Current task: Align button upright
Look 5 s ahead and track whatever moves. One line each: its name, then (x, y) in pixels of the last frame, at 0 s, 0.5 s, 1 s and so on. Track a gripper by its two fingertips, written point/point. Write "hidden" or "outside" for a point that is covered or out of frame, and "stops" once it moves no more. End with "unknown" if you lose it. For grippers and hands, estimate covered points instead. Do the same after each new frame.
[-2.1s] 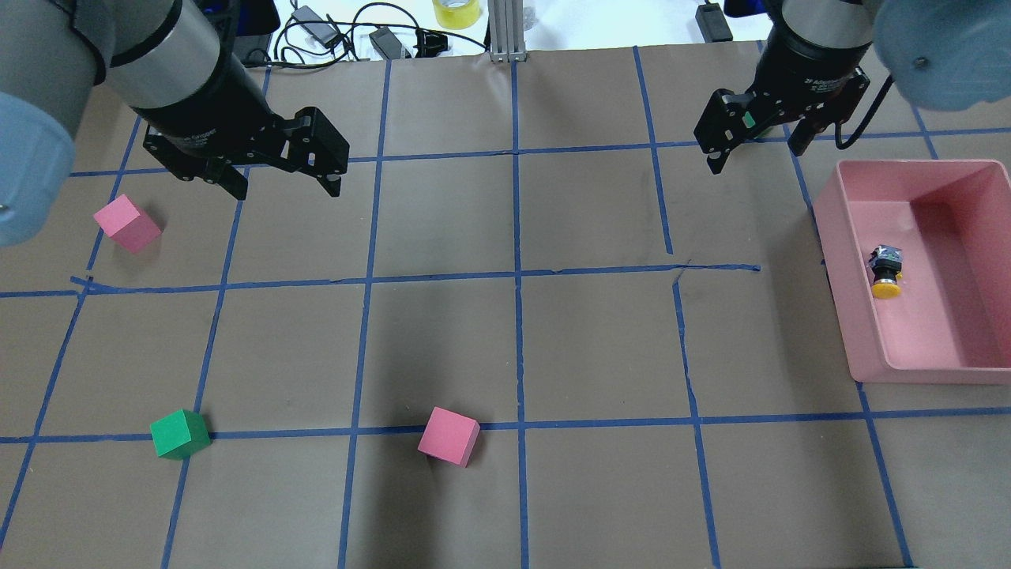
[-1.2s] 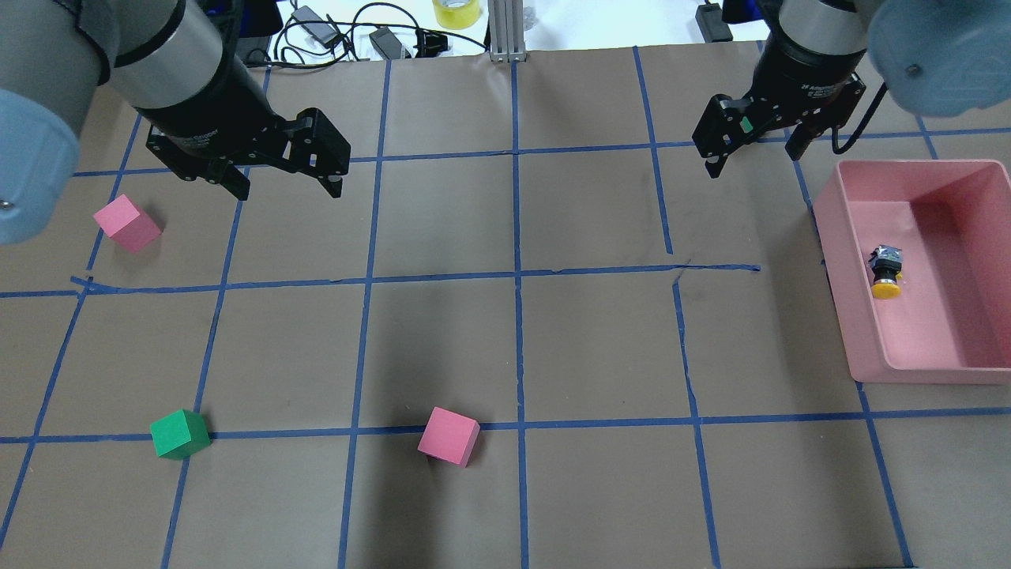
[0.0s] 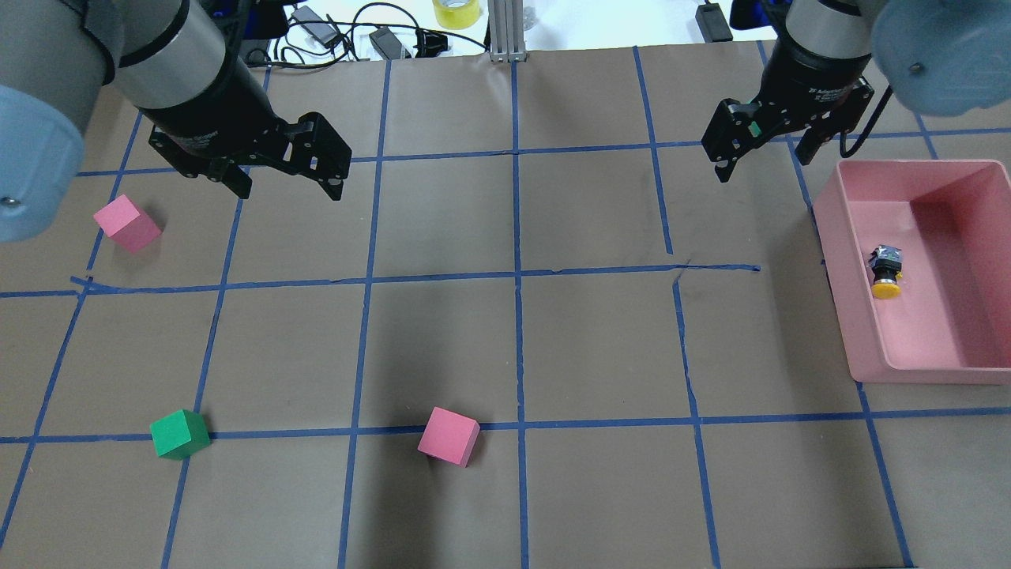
yellow and black push button: (886, 272) (886, 272) (886, 272) (886, 272) (886, 272) (886, 272) (888, 271) (895, 265) (914, 234) (907, 178) (761, 162)
robot's right gripper: (725, 175)/(799, 160) (822, 153)/(902, 144) (912, 168)/(990, 166) (918, 215)/(990, 218) (887, 241)/(952, 251) (870, 260)/(932, 273) (864, 270)/(922, 282) (884, 273)/(906, 277) (901, 241)/(925, 246) (897, 185)/(922, 189) (745, 160)/(769, 158)

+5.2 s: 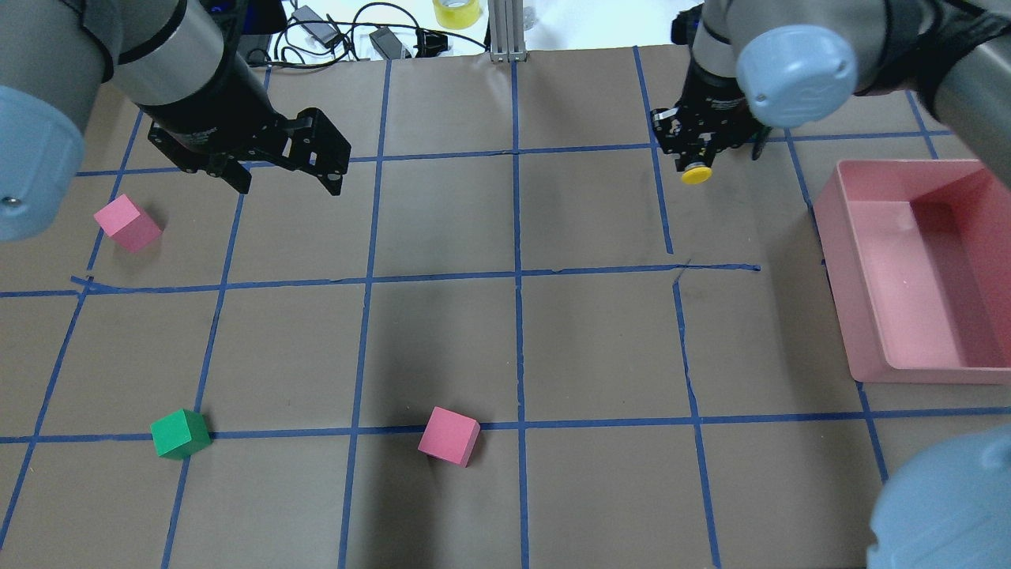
yellow and black push button: (692, 156) (626, 177) (540, 203) (523, 213) (505, 224) (498, 228) (498, 228) (498, 228) (498, 228) hidden hidden
robot's left gripper: (252, 187)/(334, 186) (252, 187)/(334, 186) (252, 187)/(334, 186) (252, 187)/(334, 186) (251, 188)/(333, 188) (248, 213)/(331, 211) (255, 225)/(337, 222) (305, 228)/(378, 217) (383, 243)/(448, 227) (444, 250)/(500, 231) (462, 245)/(514, 230)
robot's right gripper: (676, 167)/(699, 165) (575, 191)/(596, 188) (533, 213)/(553, 210) (500, 225)/(519, 223) (495, 233)/(514, 231) (483, 230)/(525, 227) (532, 203)/(588, 192) (651, 185)/(718, 180) (654, 194)/(725, 192) (652, 200)/(725, 198) (660, 190)/(735, 187)

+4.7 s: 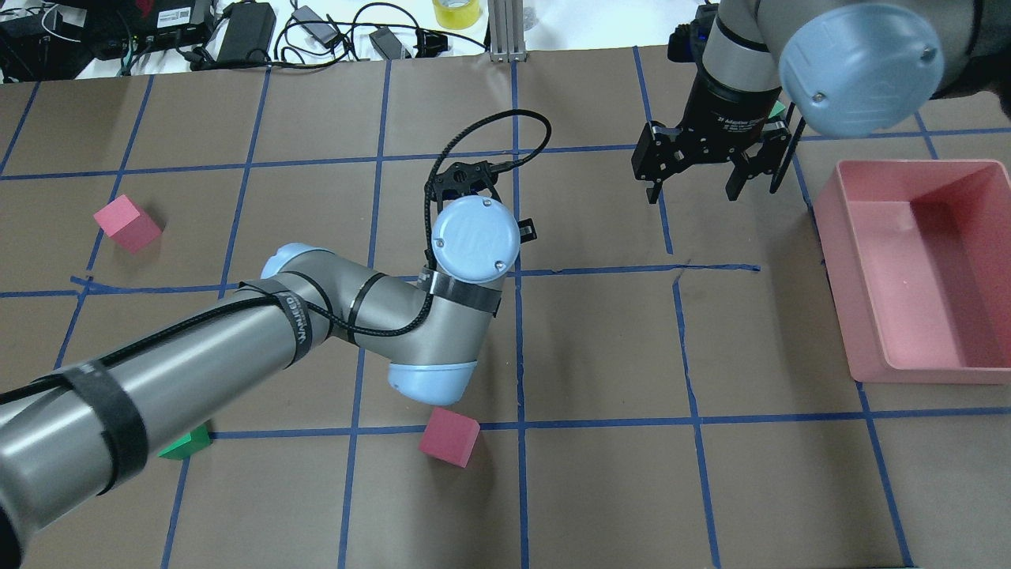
yellow and black push button: hidden hidden hidden hidden hidden hidden (496, 217) (504, 239) (514, 257) stops
robot's left gripper: (453, 250)/(507, 232) (466, 245)/(516, 231) (470, 243)/(517, 232) (472, 242)/(514, 232) (483, 233)/(507, 228) (478, 212)/(502, 209) (482, 227)/(507, 222) (507, 256)/(528, 241) (510, 273)/(529, 256) (508, 266)/(526, 248) (492, 263)/(529, 223)
robot's right gripper: (654, 197)/(727, 195) (665, 187)/(741, 184) (684, 181)/(761, 177) (682, 184)/(759, 180) (677, 182)/(755, 177) (680, 185)/(757, 180) (680, 187)/(758, 182) (682, 189)/(759, 184) stops

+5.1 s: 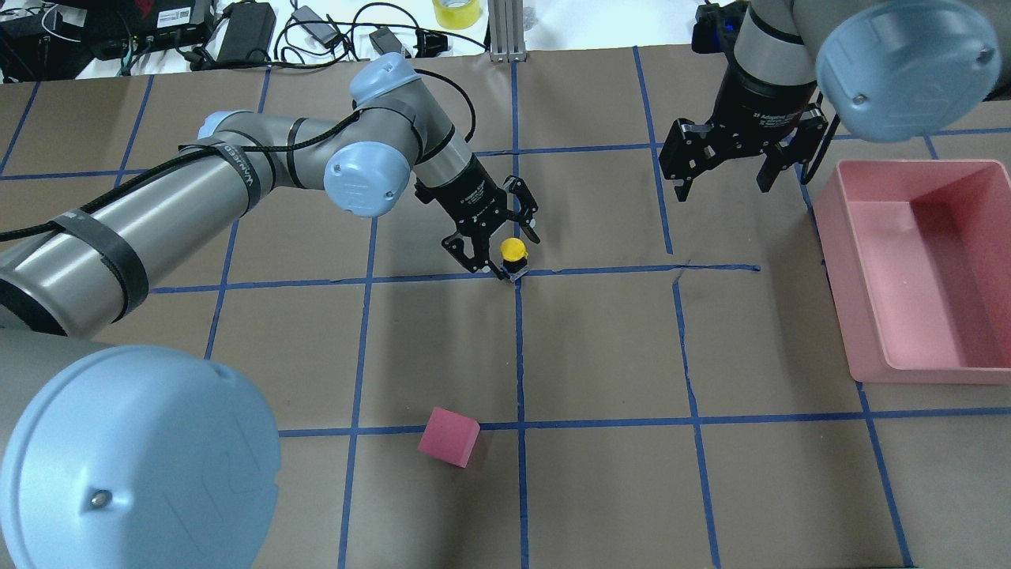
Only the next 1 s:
robot's left gripper: (487, 257)/(526, 215) (408, 206)/(459, 167) (288, 174)/(358, 157)
robot's right gripper: (682, 196)/(757, 187) (694, 195)/(771, 184) (709, 209)/(789, 196)

